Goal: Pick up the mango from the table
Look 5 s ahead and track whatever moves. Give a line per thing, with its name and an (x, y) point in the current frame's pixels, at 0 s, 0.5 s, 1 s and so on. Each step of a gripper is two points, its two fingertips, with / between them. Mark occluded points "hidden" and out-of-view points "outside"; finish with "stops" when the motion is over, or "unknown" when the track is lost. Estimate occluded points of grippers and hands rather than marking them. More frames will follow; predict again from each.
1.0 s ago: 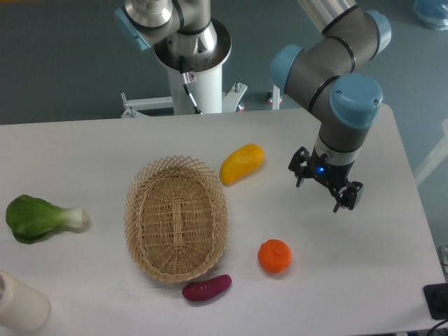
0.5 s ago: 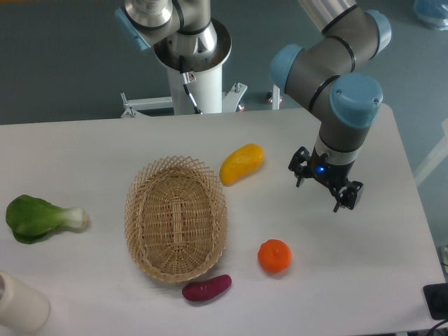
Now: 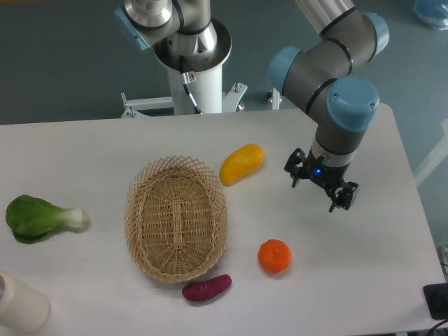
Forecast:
yellow mango: (242, 164) (242, 164) (242, 164) (242, 164) (242, 164) (242, 164) (242, 164) (245, 165) (259, 170) (280, 179) (299, 188)
gripper: (332, 208)/(298, 186) (308, 202)/(275, 180) (282, 193)/(252, 171) (254, 180)/(228, 157) (254, 170)/(229, 147) (252, 172)/(227, 150) (252, 168)/(227, 147) (247, 169)/(235, 159) (261, 171)/(250, 162) (287, 183)/(275, 176) (308, 195)/(295, 188)

